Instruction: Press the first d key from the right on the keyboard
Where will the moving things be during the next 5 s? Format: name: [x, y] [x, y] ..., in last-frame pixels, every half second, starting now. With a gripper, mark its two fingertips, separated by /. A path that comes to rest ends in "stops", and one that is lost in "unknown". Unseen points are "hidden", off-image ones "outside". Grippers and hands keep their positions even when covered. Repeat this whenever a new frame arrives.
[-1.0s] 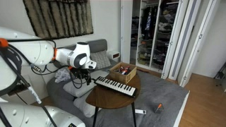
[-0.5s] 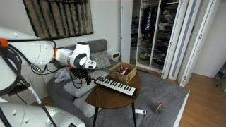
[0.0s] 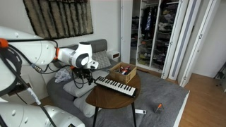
gripper: [90, 84]/[85, 78] [100, 82]/[95, 76] [110, 82]/[103, 76] [111, 82]/[105, 76] [115, 85]/[108, 81] [116, 87]/[111, 84] [116, 87]/[115, 87] [117, 88]/[117, 88] [118, 88]/[118, 88] stops

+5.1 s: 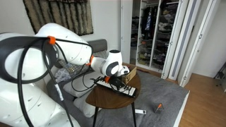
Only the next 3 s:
gripper: [119, 90]/[119, 90] [119, 90]/[119, 90] [119, 89]/[119, 89] [120, 84]/[120, 84] [122, 81]/[118, 80] [124, 79]/[116, 77] [125, 78]/[115, 76]

